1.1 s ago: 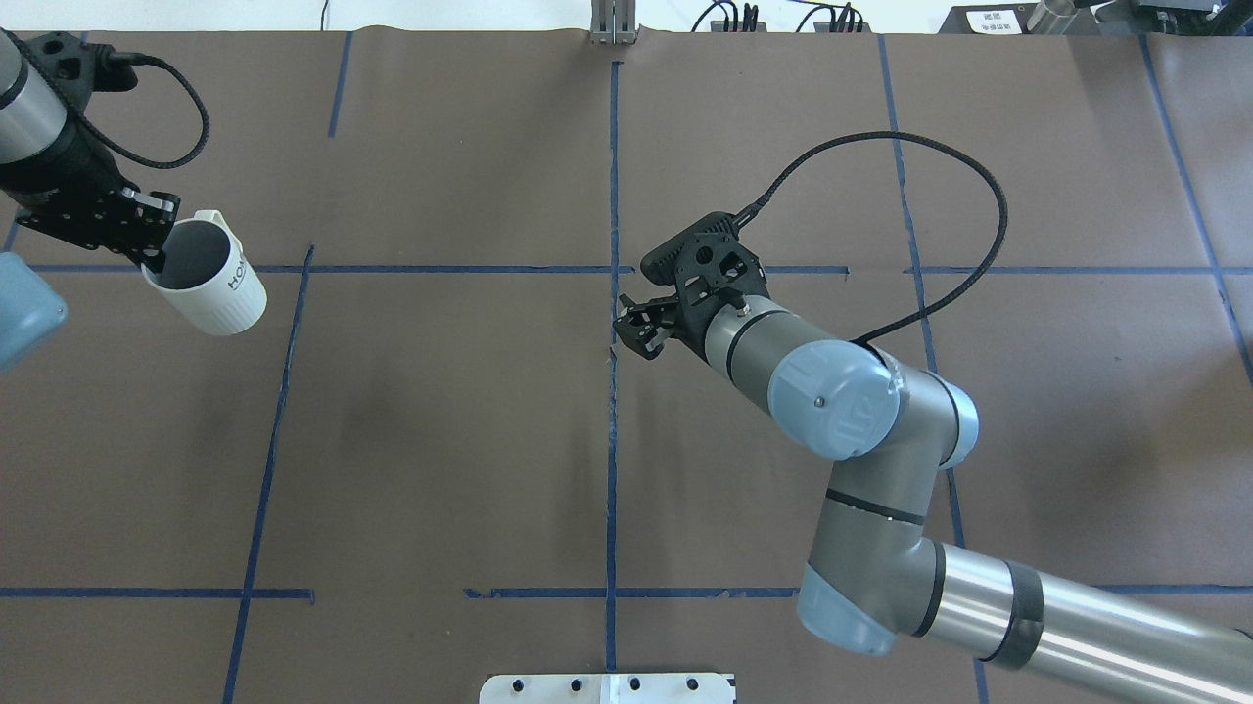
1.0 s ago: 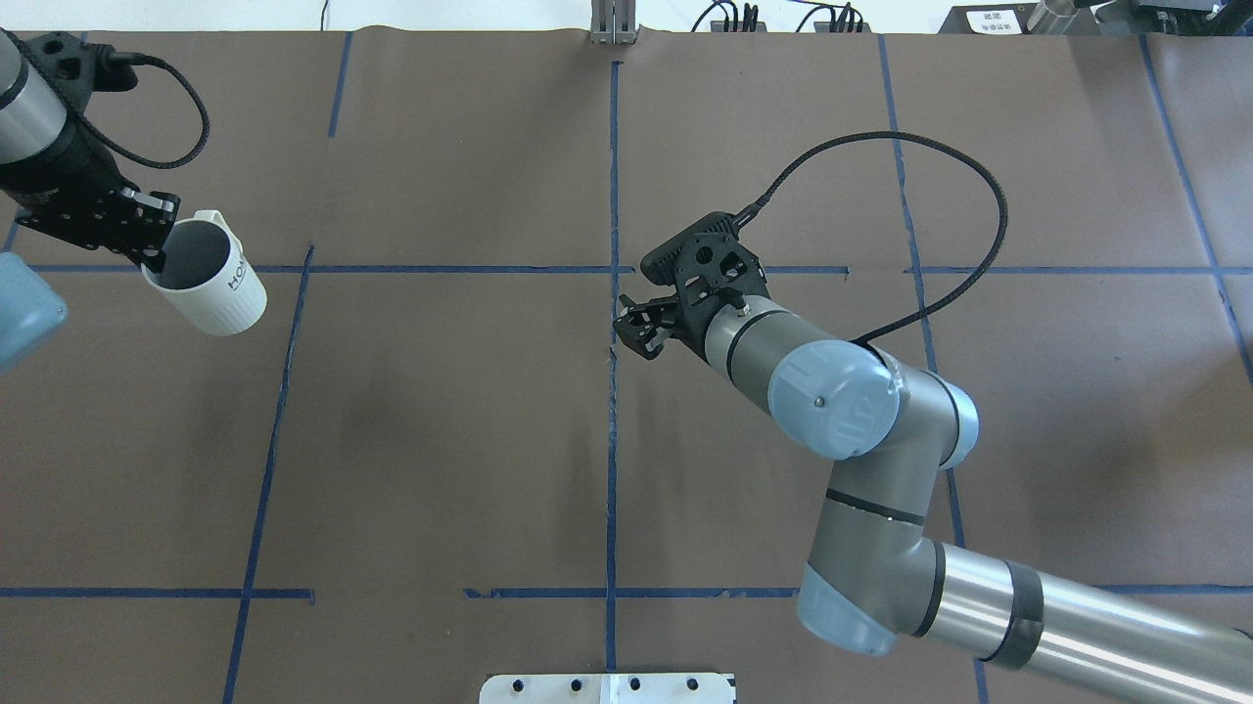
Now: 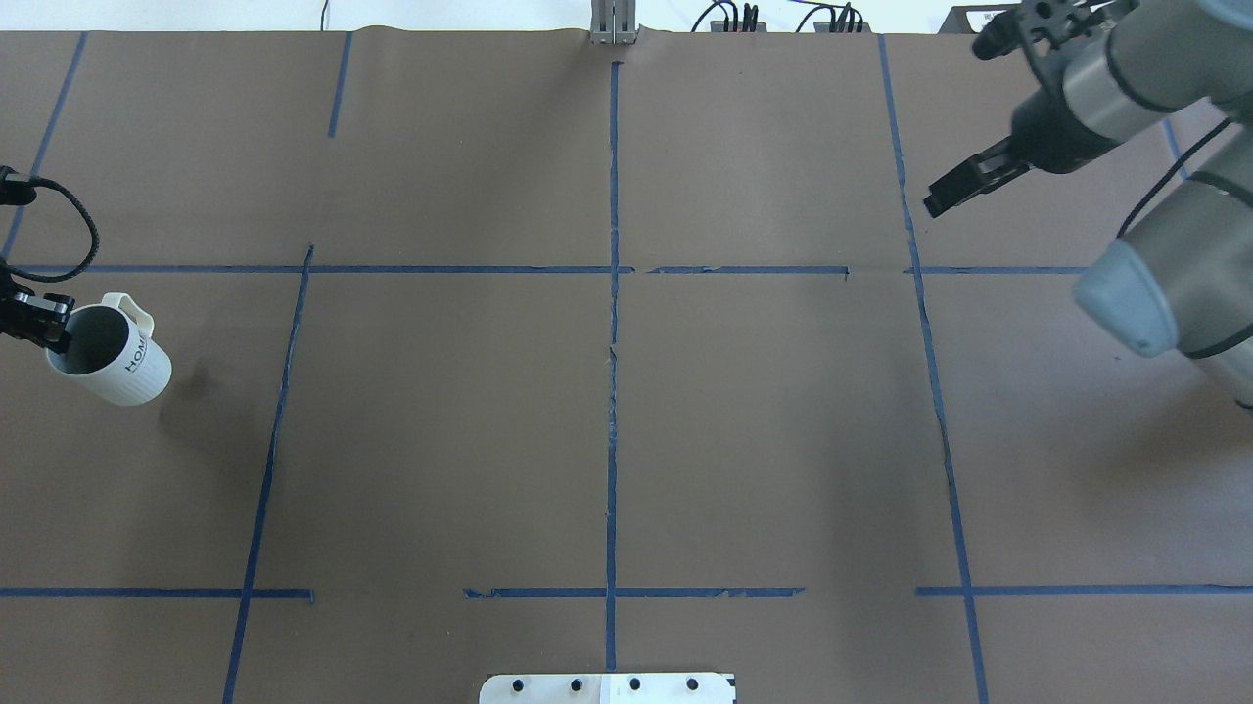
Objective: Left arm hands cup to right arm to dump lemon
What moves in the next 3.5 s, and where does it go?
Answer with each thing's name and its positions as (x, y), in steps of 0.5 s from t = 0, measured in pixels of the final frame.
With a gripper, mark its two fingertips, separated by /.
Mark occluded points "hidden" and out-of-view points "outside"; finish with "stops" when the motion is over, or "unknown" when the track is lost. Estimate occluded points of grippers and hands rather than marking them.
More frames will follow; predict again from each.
robot's left gripper: (56, 345)/(60, 346) (58, 347)/(62, 348) (1, 325)/(52, 330) outside outside outside outside outside
robot's right gripper: (979, 199)/(1043, 169) (1098, 188)/(1161, 159) (1129, 212)/(1190, 183) (1230, 261)/outside outside outside outside outside

